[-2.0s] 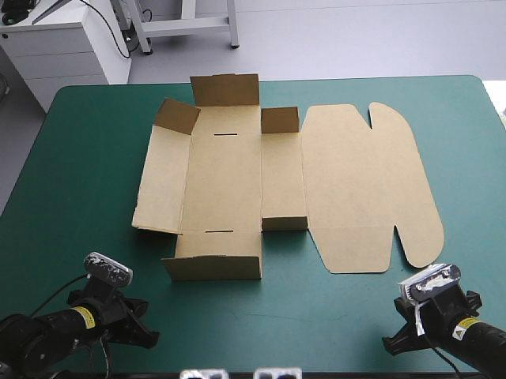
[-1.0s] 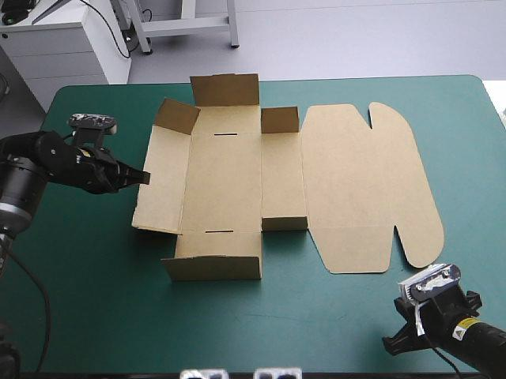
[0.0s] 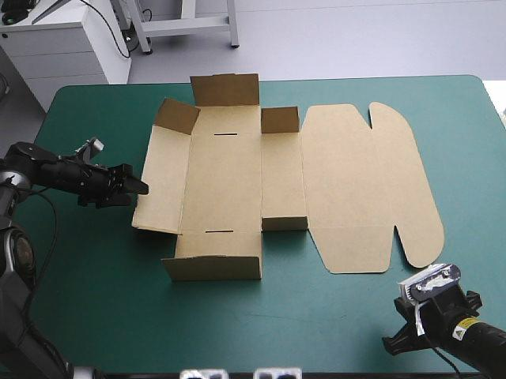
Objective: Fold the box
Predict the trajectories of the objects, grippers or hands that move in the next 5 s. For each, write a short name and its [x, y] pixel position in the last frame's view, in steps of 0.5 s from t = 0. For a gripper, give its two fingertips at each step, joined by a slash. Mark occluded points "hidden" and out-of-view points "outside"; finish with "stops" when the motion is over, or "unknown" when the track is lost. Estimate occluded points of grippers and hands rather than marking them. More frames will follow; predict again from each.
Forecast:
brown cardboard box: [289, 182] [292, 182] [295, 183] [298, 184] [302, 204] [306, 224] [306, 239] [300, 245] [294, 252] [290, 256] [289, 255]
left gripper: [148, 189]/[134, 201] [159, 192]/[147, 200] [170, 195]/[161, 199] [182, 197]/[175, 198] [208, 178]/[203, 176] [235, 159]/[230, 153] [248, 150]/[245, 142] [244, 157]/[243, 149] [240, 163]/[240, 155] [238, 166]/[238, 159] [237, 166]/[237, 158]
right gripper: [384, 343]/[396, 303] [384, 343]/[396, 303] [384, 343]/[396, 303] [384, 343]/[396, 303] [384, 343]/[396, 303] [384, 343]/[396, 303] [385, 339]/[397, 299] [385, 328]/[398, 289] [386, 316]/[399, 279] [384, 281]/[395, 250] [378, 215]/[386, 194]

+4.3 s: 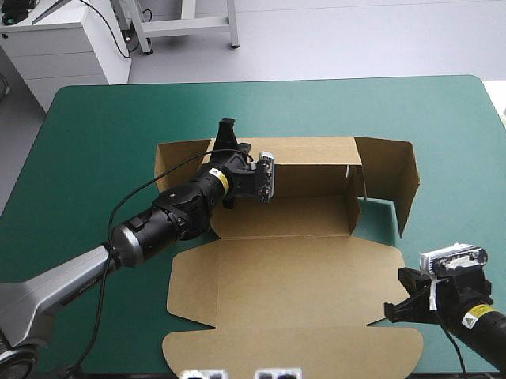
brown cardboard box: [290, 256] [290, 256] [289, 255] [286, 254] [284, 255] [282, 256] [271, 259] [270, 259] [270, 259] [277, 256] [281, 257]
left gripper: [238, 167]/[238, 159] [237, 166]/[237, 158] [236, 166]/[236, 158] [233, 165]/[233, 157] [232, 165]/[232, 157] [232, 165]/[232, 157] [227, 164]/[227, 156] [227, 164]/[227, 156] [227, 164]/[227, 156] [227, 164]/[227, 156] [232, 164]/[232, 156]
right gripper: [387, 310]/[399, 274] [381, 245]/[390, 219] [375, 179]/[381, 164] [379, 134]/[383, 127] [377, 150]/[379, 144] [354, 169]/[355, 161] [324, 197]/[328, 184] [292, 217]/[293, 197] [281, 224]/[286, 201] [302, 215]/[315, 191] [343, 199]/[366, 180]

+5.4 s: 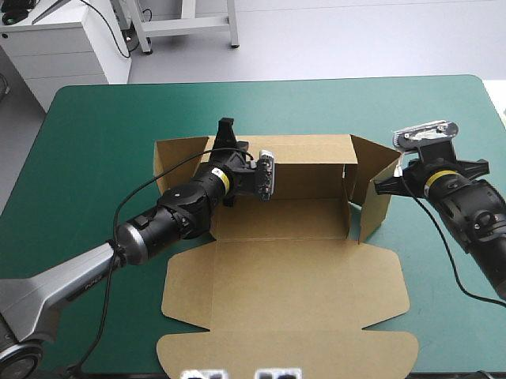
left gripper: [236, 164]/[236, 156] [237, 165]/[237, 157] [237, 165]/[237, 157] [237, 165]/[237, 157] [236, 165]/[236, 157] [236, 165]/[236, 157] [236, 165]/[236, 157] [236, 165]/[236, 157] [238, 166]/[238, 158] [244, 187]/[246, 153] [228, 186]/[227, 145]
right gripper: [376, 187]/[406, 172] [364, 141]/[388, 132] [357, 131]/[377, 123] [354, 160]/[371, 148] [352, 189]/[365, 173] [353, 217]/[360, 191] [353, 236]/[349, 204] [344, 236]/[331, 212] [337, 227]/[331, 205] [342, 215]/[347, 196] [343, 212]/[350, 195]

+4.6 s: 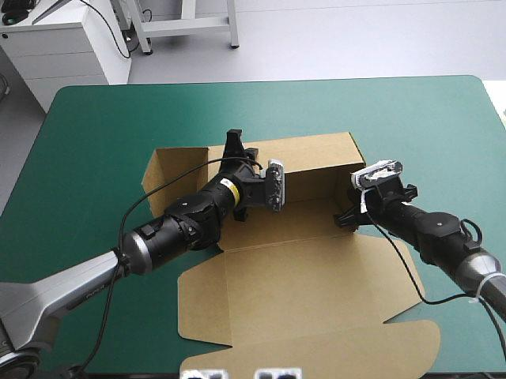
brown cardboard box: [289, 257] [291, 260] [293, 262] [296, 264] [296, 264] [296, 264] [300, 269] [310, 272] [312, 276] stops
left gripper: [245, 193]/[248, 152] [224, 184]/[222, 144] [202, 176]/[195, 136] [179, 167]/[167, 129] [128, 160]/[113, 139] [120, 185]/[102, 165] [119, 190]/[100, 171] [119, 190]/[100, 171] [120, 189]/[102, 169] stops
right gripper: [343, 212]/[350, 195] [343, 212]/[349, 196] [342, 212]/[349, 196] [342, 212]/[348, 197] [342, 212]/[348, 197] [342, 212]/[349, 197] [345, 207]/[351, 195] [361, 199]/[369, 194] [357, 195]/[367, 191] [349, 190]/[363, 184] [344, 183]/[363, 174]

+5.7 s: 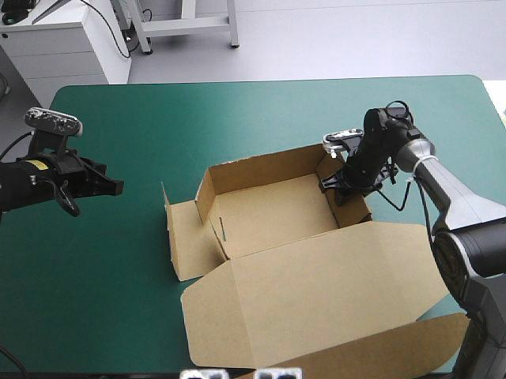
brown cardboard box: [311, 276] [319, 249] [325, 227] [323, 225] [324, 225] [315, 225] [305, 225] [300, 225] [295, 223] [290, 221] [285, 219]
left gripper: [123, 187]/[106, 168] [126, 188]/[108, 169] [133, 186]/[116, 171] [172, 174]/[165, 168] [203, 166]/[201, 161] [216, 160]/[215, 156] [221, 157]/[220, 153] [225, 156]/[224, 152] [224, 156]/[220, 153] [221, 157]/[210, 156] [217, 158]/[201, 158]
right gripper: [339, 201]/[354, 195] [361, 180]/[375, 176] [379, 161]/[391, 160] [377, 159]/[389, 158] [378, 159]/[389, 158] [367, 157]/[379, 155] [355, 155]/[367, 153] [350, 155]/[362, 153] stops

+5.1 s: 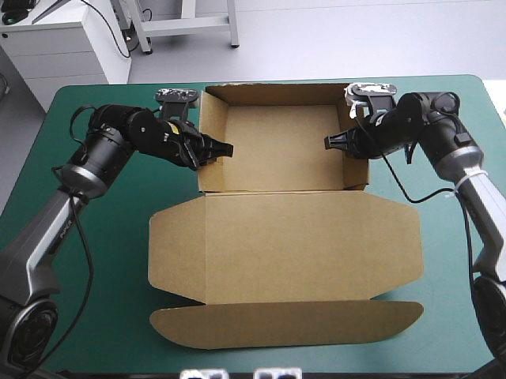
brown cardboard box: [285, 219] [284, 238] [281, 248] [280, 252] [278, 257] [278, 257] [278, 257] [278, 257] [279, 257] [291, 256] [321, 257]
left gripper: [217, 158]/[199, 159] [217, 176]/[202, 176] [217, 187]/[202, 185] [223, 186]/[200, 179] [228, 184]/[199, 174] [218, 156]/[194, 137] [195, 167]/[179, 140] [160, 254]/[145, 224] [148, 298]/[130, 270] [147, 304]/[128, 276] [149, 298]/[130, 269]
right gripper: [347, 154]/[359, 152] [343, 173]/[355, 172] [337, 183]/[351, 182] [330, 185]/[356, 184] [323, 187]/[361, 185] [329, 175]/[363, 169] [334, 167]/[364, 158] [331, 169]/[365, 161] [329, 177]/[361, 172] [337, 178]/[355, 173] [350, 165]/[362, 160]

